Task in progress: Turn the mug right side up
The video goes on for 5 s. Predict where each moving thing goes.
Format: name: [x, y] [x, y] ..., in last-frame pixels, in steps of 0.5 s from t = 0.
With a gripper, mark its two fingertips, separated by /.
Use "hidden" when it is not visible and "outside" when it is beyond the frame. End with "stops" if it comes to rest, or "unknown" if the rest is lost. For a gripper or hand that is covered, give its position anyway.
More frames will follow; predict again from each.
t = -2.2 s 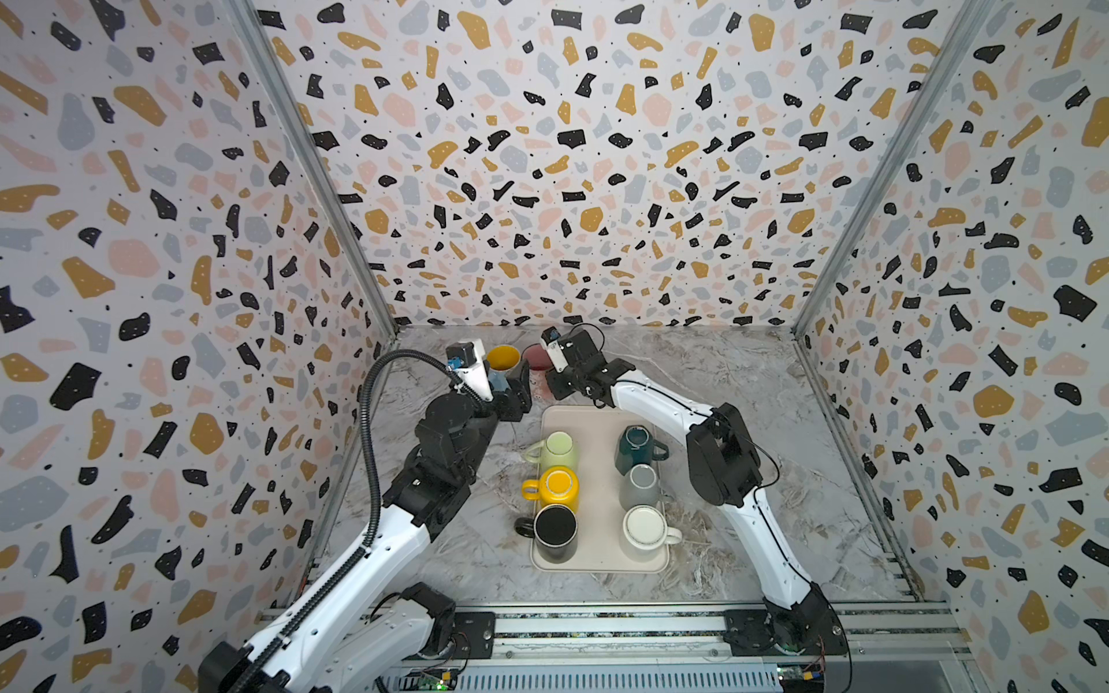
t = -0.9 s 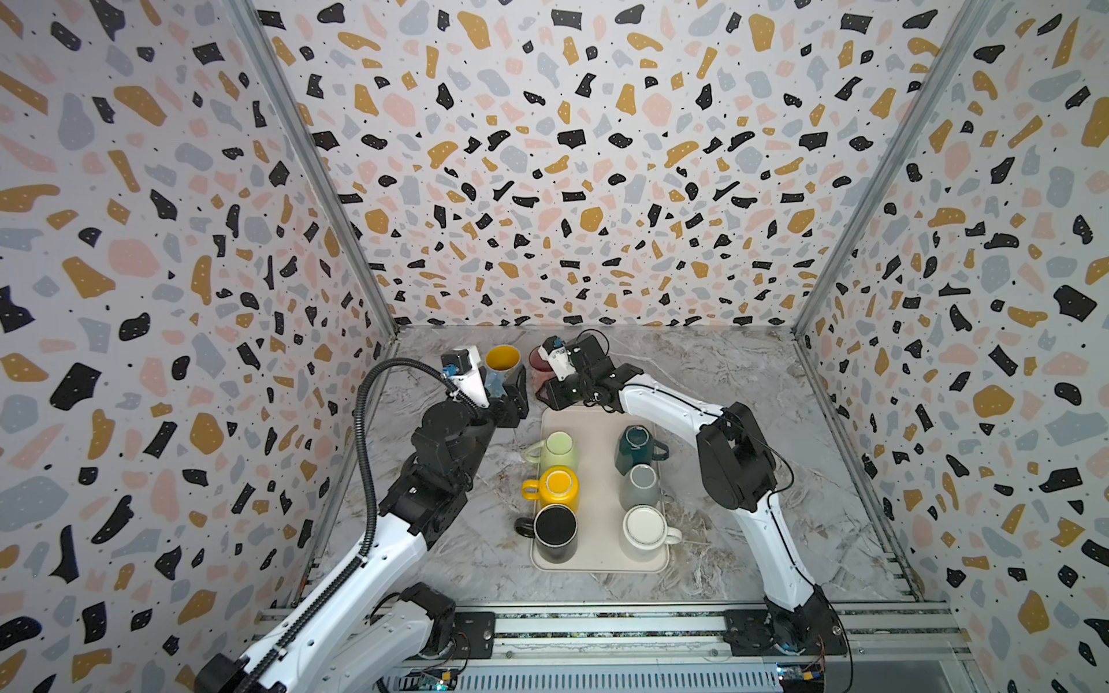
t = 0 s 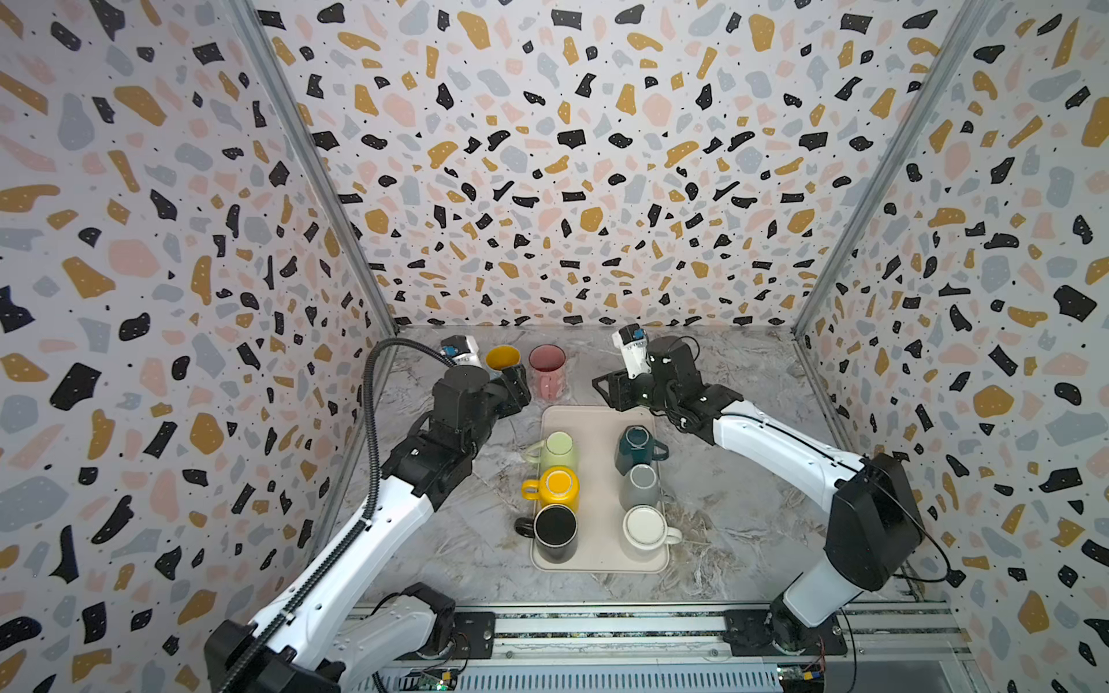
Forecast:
light green mug: [556, 450] [556, 450] [556, 450] [556, 450] [556, 450] [556, 449] [556, 448] [556, 448] [552, 435] [541, 402] [536, 384]
robot's left gripper: [489, 379]/[521, 367] [501, 421]/[517, 395] [527, 454]/[536, 425] [535, 466]/[537, 439] [537, 464]/[538, 441] [536, 452]/[537, 437] [537, 437]/[537, 428] [541, 434]/[541, 425] [550, 416]/[550, 415] [548, 376]/[548, 375] [542, 359]/[543, 359]
robot's right gripper: [593, 382]/[609, 377] [622, 378]/[640, 375] [630, 376]/[648, 374] [632, 376]/[650, 374] [632, 379]/[650, 377] [633, 379]/[651, 378] [636, 379]/[653, 378] [634, 382]/[651, 381] stops

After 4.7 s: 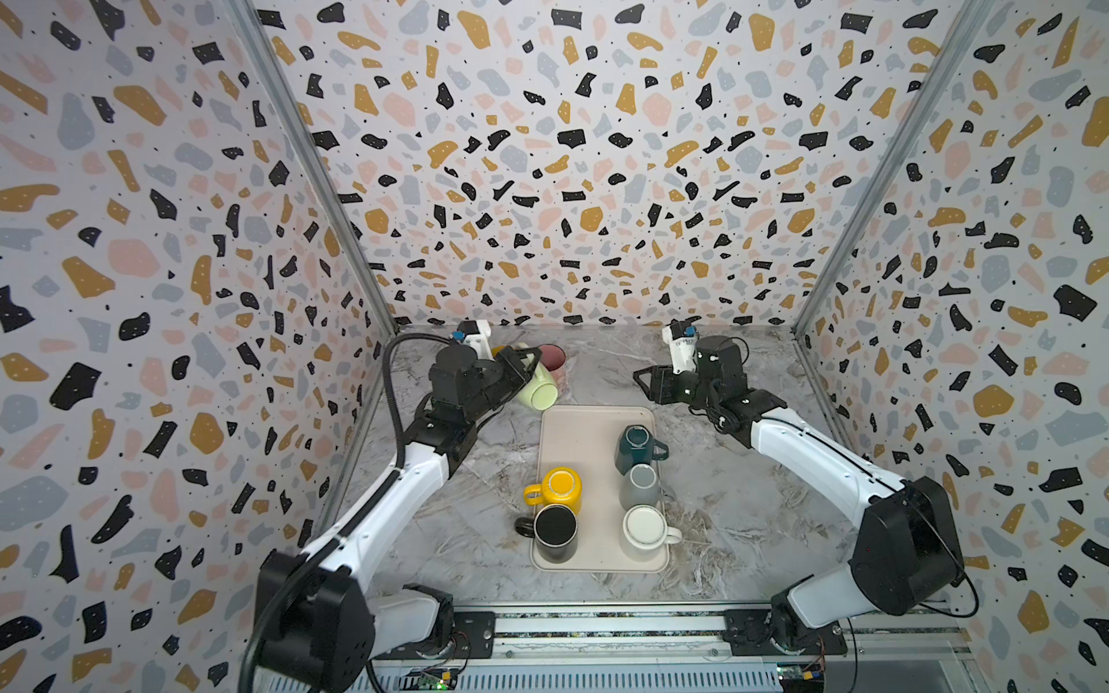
light green mug: [537, 388] [536, 382] [537, 387] [543, 398] [550, 407] [555, 411] [557, 412] [557, 413] [556, 412] [557, 402] [570, 385]
robot's left gripper: [540, 355]/[541, 355] [555, 379]/[556, 379] [573, 387]/[575, 388] [578, 400]/[579, 401] [583, 418]/[584, 419] [588, 423]/[589, 424] [592, 424]/[593, 425] [591, 424]/[591, 425] [587, 424]/[588, 425] [582, 419]/[596, 433] [559, 401]/[579, 411]
robot's right gripper: [633, 376]/[649, 374] [628, 383]/[643, 379] [624, 366]/[639, 359] [612, 361]/[625, 349] [597, 386]/[604, 368] [587, 419]/[590, 397] [583, 428]/[585, 411] [580, 427]/[580, 420] [577, 427]/[577, 423] [576, 419]/[577, 414] [591, 400]/[594, 397]

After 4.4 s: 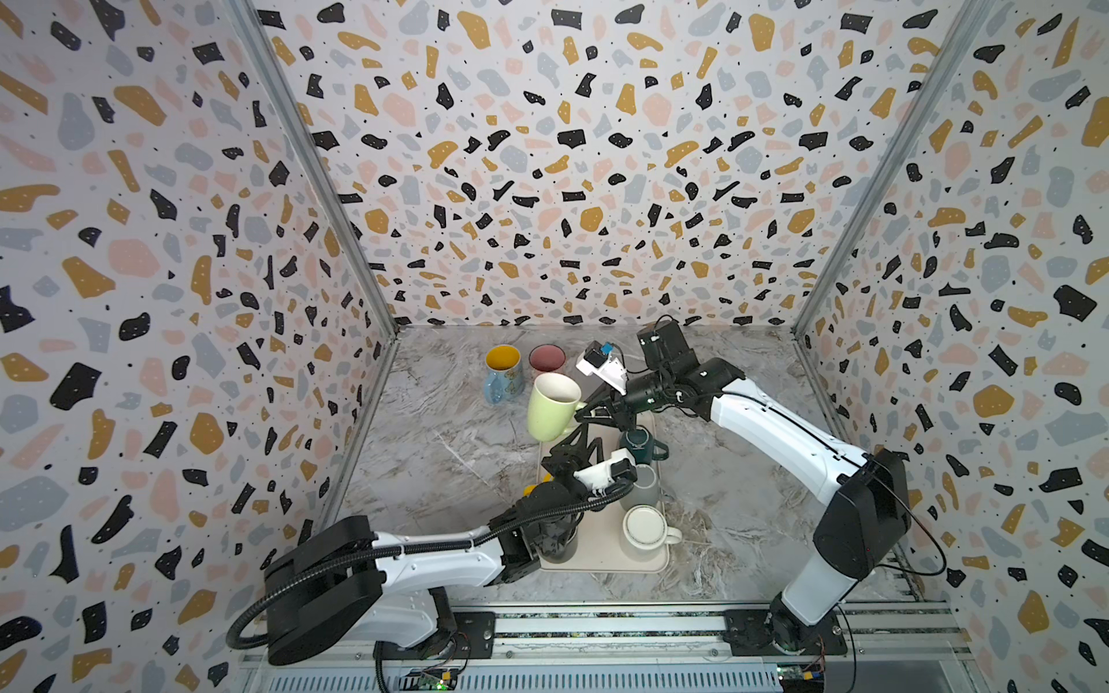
light green mug: [554, 405] [567, 388] [580, 371] [591, 358] [589, 364] [588, 371] stops
robot's left gripper: [584, 422]/[597, 435] [564, 407]/[582, 417] [514, 364]/[538, 367] [513, 363]/[529, 362] [517, 364]/[530, 363] [514, 363]/[527, 362] stops
robot's right gripper: [574, 421]/[575, 416] [589, 405]/[592, 402] [593, 391]/[597, 389] [594, 373]/[599, 371] [591, 383]/[596, 381] [592, 381]/[597, 380] [589, 387]/[594, 386] [586, 387]/[591, 385] stops

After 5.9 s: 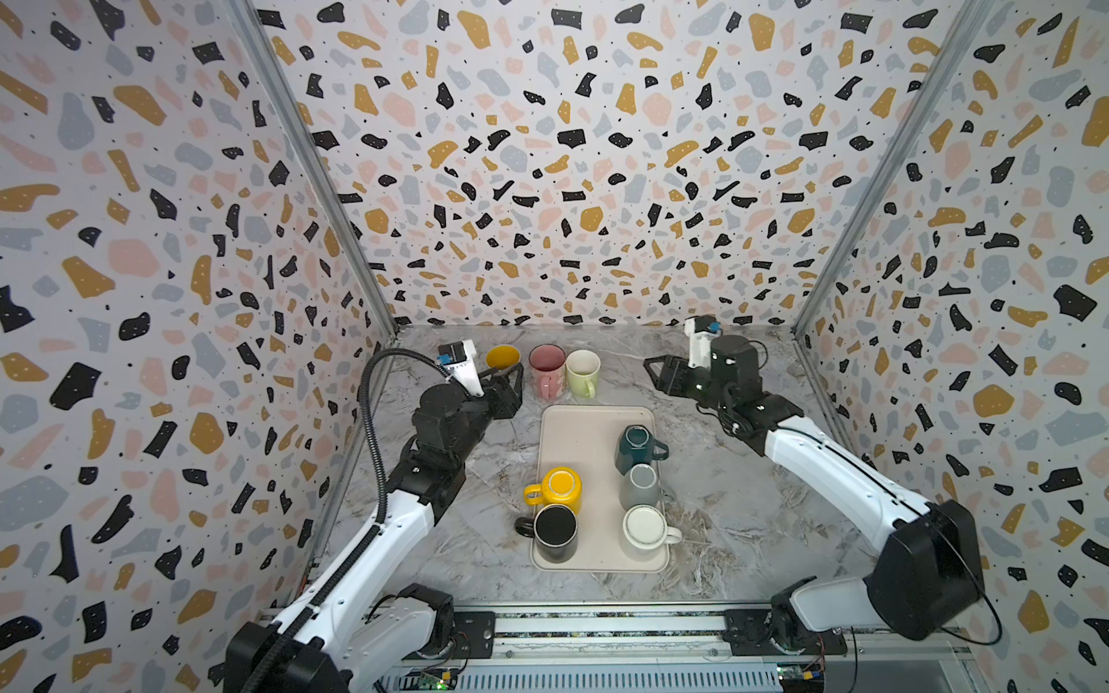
dark teal mug: [638, 449] [638, 449] [638, 449] [638, 449] [638, 449] [637, 449] [633, 447] [628, 442] [623, 435] [622, 423] [627, 398]
robot's right gripper: [641, 363]/[660, 366] [672, 404]/[682, 421] [670, 433]/[672, 459] [669, 432]/[666, 460] [665, 434]/[661, 458] [663, 437]/[659, 455] [654, 433]/[650, 447] [643, 429]/[641, 435] [632, 406]/[631, 408] [628, 394]/[627, 396] [623, 363]/[623, 365]

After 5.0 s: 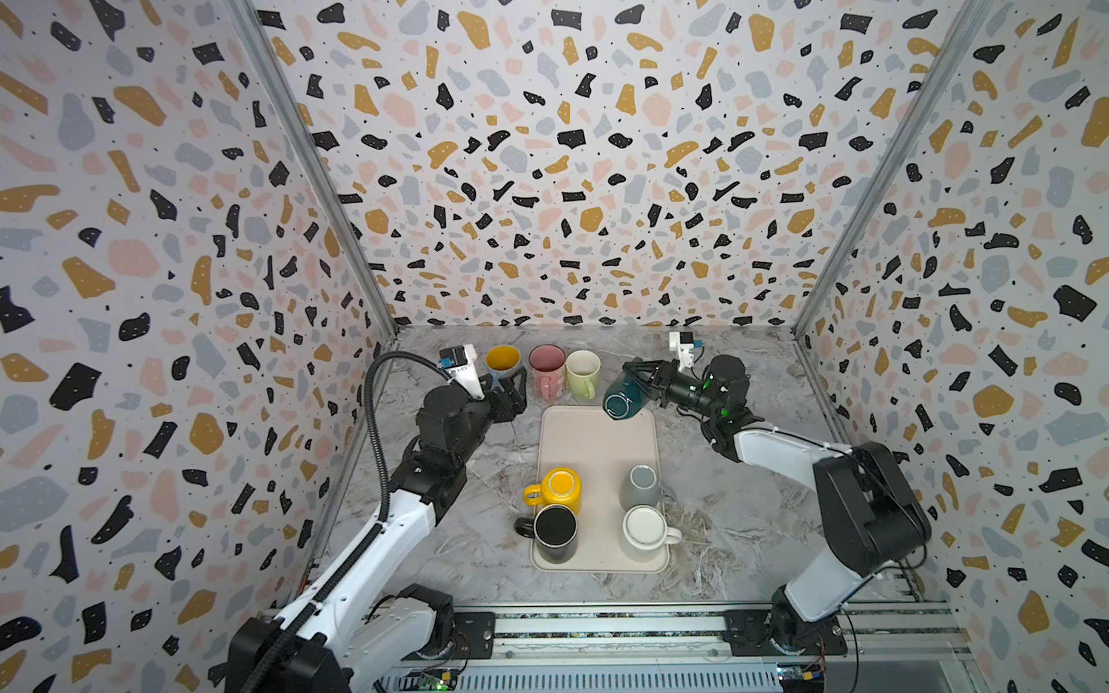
robot's left gripper: [493, 376]/[523, 371] [506, 358]/[535, 355] [524, 340]/[552, 345] [540, 347]/[566, 360] [572, 378]/[596, 398] [580, 396]/[602, 419] [589, 405]/[608, 428] [596, 411]/[611, 432] [603, 423]/[608, 430] [603, 424]/[605, 427] [603, 411]/[606, 414]
robot's right gripper: [623, 366]/[623, 368] [621, 384]/[624, 384] [602, 406]/[605, 403] [598, 416]/[600, 413] [602, 416]/[604, 413] [603, 423]/[604, 421] [600, 424]/[601, 422] [597, 425]/[599, 422] [596, 425]/[597, 422] [595, 427]/[598, 422] [595, 433]/[607, 415]

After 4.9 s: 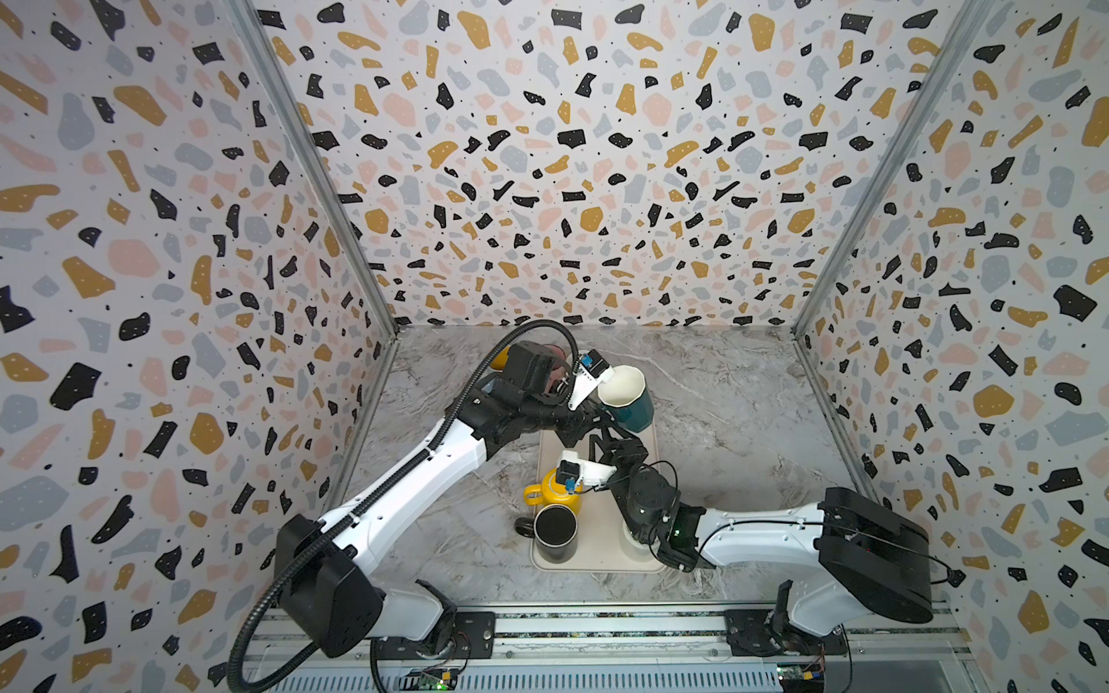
dark teal mug: [624, 398] [608, 398] [619, 377] stops
robot's left gripper: [604, 414]/[607, 417] [592, 415]/[595, 418] [608, 394]/[611, 396] [613, 390]/[617, 391] [611, 388]/[615, 389] [615, 386]/[619, 387] [615, 391]/[618, 392] [612, 390]/[615, 390] stops
robot's right gripper: [594, 433]/[605, 416] [634, 405]/[663, 388] [665, 402]/[701, 389] [674, 404]/[711, 393] [673, 406]/[710, 395] [673, 406]/[711, 394] [671, 407]/[709, 395] stops

